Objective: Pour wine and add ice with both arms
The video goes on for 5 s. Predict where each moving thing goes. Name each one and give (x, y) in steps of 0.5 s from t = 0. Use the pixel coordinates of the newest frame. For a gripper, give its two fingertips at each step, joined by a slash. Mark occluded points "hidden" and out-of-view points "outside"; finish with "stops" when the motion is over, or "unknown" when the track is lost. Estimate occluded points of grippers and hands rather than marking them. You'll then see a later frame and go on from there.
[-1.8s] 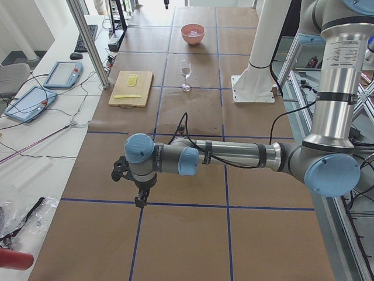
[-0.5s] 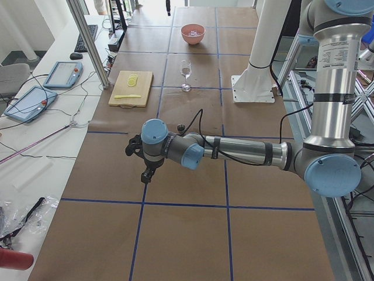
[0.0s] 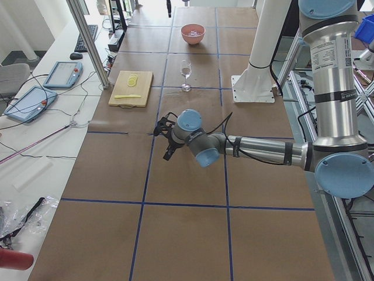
robot's left gripper: (169, 156)/(177, 141) (190, 150)/(197, 136) (194, 146)/(201, 132) (194, 141)/(200, 128) (190, 140)/(194, 128) (187, 139)/(190, 127) (185, 140)/(189, 129) (184, 140)/(187, 129) (181, 140)/(184, 129) (178, 141)/(181, 130) (176, 141)/(179, 131)

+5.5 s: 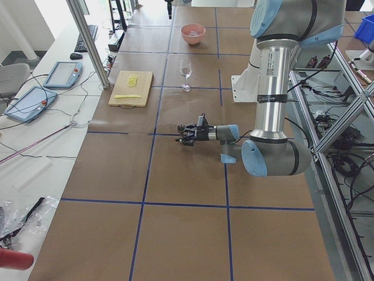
steel jigger: (181, 133) (181, 124) (180, 115) (180, 105) (180, 93) (180, 80) (181, 70) (185, 68) (188, 65) stops
robot's left gripper: (176, 140)/(178, 131) (176, 137)/(177, 134) (176, 129)/(177, 126) (175, 109)/(177, 107) (173, 85)/(175, 83) (174, 76)/(175, 74) (176, 74)/(177, 73) (183, 72)/(185, 71) (186, 69)/(188, 69) (183, 69)/(185, 69) (182, 69)/(184, 70)

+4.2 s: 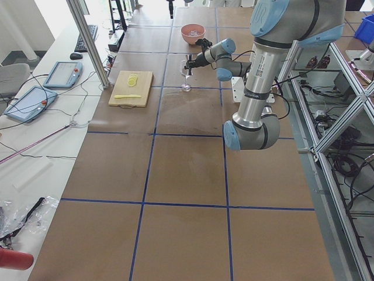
steel jigger: (189, 64) (187, 65) (185, 65) (183, 64) (182, 64) (182, 63) (180, 66) (176, 70) (172, 74) (172, 93) (172, 114)
robot's left gripper: (185, 69)/(187, 69) (182, 69)/(185, 70) (181, 69)/(183, 70) (176, 67)/(178, 69) (175, 65)/(177, 68) (175, 65)/(177, 68) (174, 63)/(176, 66) (169, 61)/(171, 63) (167, 74)/(170, 76) (168, 96)/(171, 97) (170, 121)/(173, 119)

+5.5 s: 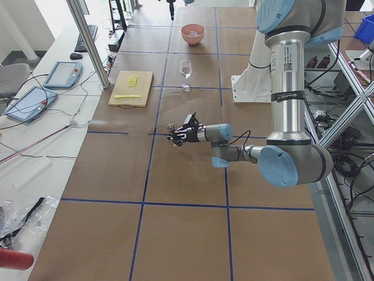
steel jigger: (172, 134) (177, 139) (182, 144) (186, 146) (188, 145) (190, 145) (191, 145) stops
robot's left gripper: (168, 138)/(169, 136) (168, 142)/(169, 139) (178, 148)/(179, 145) (182, 150)/(183, 147) (182, 149)/(183, 146) (186, 148)/(186, 145) (187, 148)/(187, 145) (187, 149)/(189, 144) (188, 152)/(192, 141) (193, 152)/(199, 140) (200, 157)/(208, 146)

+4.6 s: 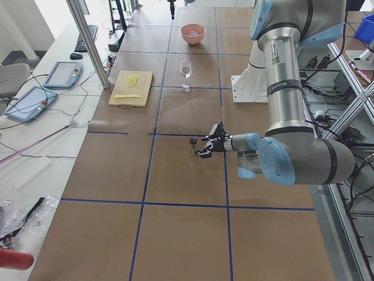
clear ice cube: (192, 33) (192, 33) (192, 33) (192, 33) (192, 33) (192, 33) (192, 33) (192, 33) (191, 34) (188, 35) (187, 40)
robot's left gripper: (195, 152)/(201, 140) (201, 160)/(209, 149) (194, 171)/(204, 162) (179, 176)/(191, 167) (164, 178)/(175, 165) (163, 178)/(172, 162) (163, 177)/(171, 161) (164, 176)/(172, 160) (164, 176)/(172, 159) stops
robot's right gripper: (174, 23)/(174, 19) (174, 23)/(174, 19) (175, 23)/(175, 18) (183, 23)/(183, 19) (191, 31)/(190, 26) (194, 36)/(194, 31) (195, 39)/(194, 34) (194, 38)/(194, 37) (192, 35)/(191, 34) (187, 32)/(187, 31) (190, 49)/(191, 49)

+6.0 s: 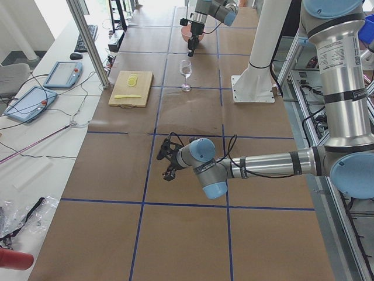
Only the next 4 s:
clear ice cube: (190, 56) (187, 58) (186, 62) (186, 67) (186, 71) stops
robot's left gripper: (164, 174)/(171, 157) (164, 174)/(171, 157) (164, 174)/(171, 157) (164, 174)/(171, 157) (164, 175)/(171, 158) (149, 183)/(159, 168) (136, 180)/(146, 162) (165, 191)/(172, 173) (166, 184)/(173, 166)
robot's right gripper: (189, 60)/(190, 60) (186, 62)/(188, 62) (185, 60)/(190, 59) (184, 47)/(188, 45) (179, 26)/(181, 22) (175, 13)/(174, 8) (175, 9)/(174, 4) (178, 9)/(177, 5) (179, 10)/(177, 5)

